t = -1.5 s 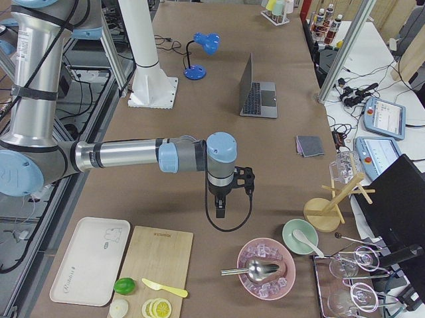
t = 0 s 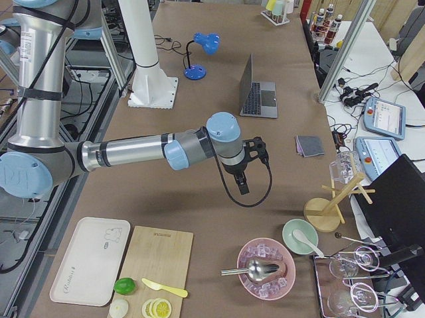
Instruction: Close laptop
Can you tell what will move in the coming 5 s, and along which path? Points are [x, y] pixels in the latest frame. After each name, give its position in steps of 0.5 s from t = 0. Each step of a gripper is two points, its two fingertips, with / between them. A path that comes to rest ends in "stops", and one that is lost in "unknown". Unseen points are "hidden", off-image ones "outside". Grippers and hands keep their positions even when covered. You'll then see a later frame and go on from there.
robot's left gripper: outside outside [260, 4]/[254, 7] [258, 17]/[252, 19] [253, 31]/[249, 32] [245, 42]/[244, 43] [237, 54]/[237, 54] [237, 56]/[237, 56] [238, 57]/[238, 57] [240, 60]/[240, 60] [244, 60]/[244, 60]
robot's right gripper: [238, 170]/[245, 190] [242, 164]/[248, 185] [250, 147]/[255, 166] [251, 127]/[252, 144] [248, 110]/[247, 124] [239, 104]/[239, 105] [234, 93]/[234, 93] [231, 88]/[231, 88] [232, 85]/[232, 85] [237, 88]/[237, 88] [240, 87]/[240, 87]

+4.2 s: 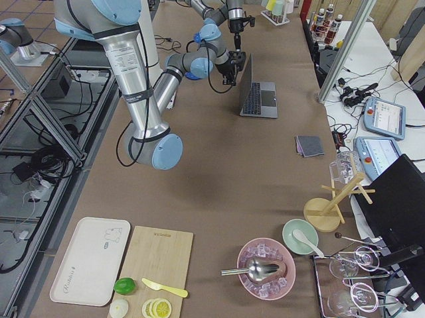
robot's left gripper: [239, 58]/[239, 58] [242, 60]/[242, 60] [246, 59]/[246, 59] [249, 59]/[249, 59] [254, 58]/[254, 58] [256, 58]/[256, 58] [257, 59]/[257, 59] [262, 62]/[262, 62] [268, 66]/[268, 66] [274, 71]/[274, 71] [276, 75]/[276, 75]
robot's right gripper: [234, 85]/[234, 85] [238, 88]/[238, 88] [240, 87]/[240, 87] [240, 89]/[240, 89] [243, 89]/[243, 89] [252, 92]/[252, 92] [258, 90]/[258, 90] [262, 92]/[262, 92] [267, 96]/[267, 96] [270, 101]/[270, 101] [273, 106]/[273, 106]

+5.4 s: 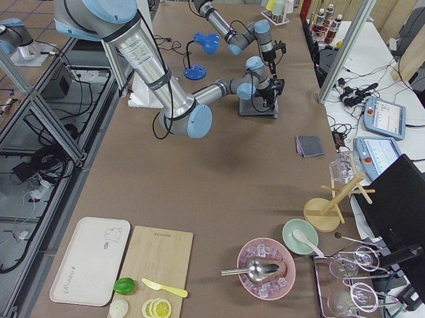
robot's left gripper: [275, 79]/[275, 79] [273, 81]/[273, 81] [272, 83]/[272, 83] [272, 83]/[272, 83] [274, 79]/[274, 79] [271, 64]/[271, 64] [265, 34]/[265, 34] [263, 12]/[263, 12] outside/[253, 2] outside/[241, 1] outside
robot's right gripper: [273, 108]/[273, 108] [272, 110]/[272, 110] [272, 111]/[272, 111] [272, 110]/[272, 110] [275, 98]/[275, 98] [270, 97]/[270, 97] [264, 109]/[264, 109] [254, 140]/[254, 140] [232, 180]/[232, 184] [208, 199]/[209, 218] [202, 208]/[201, 232]

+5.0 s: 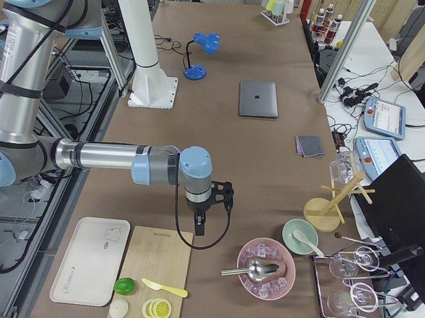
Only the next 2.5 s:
robot's right gripper: [202, 208]/[202, 231] [207, 204]/[208, 227] [208, 202]/[209, 224] stops

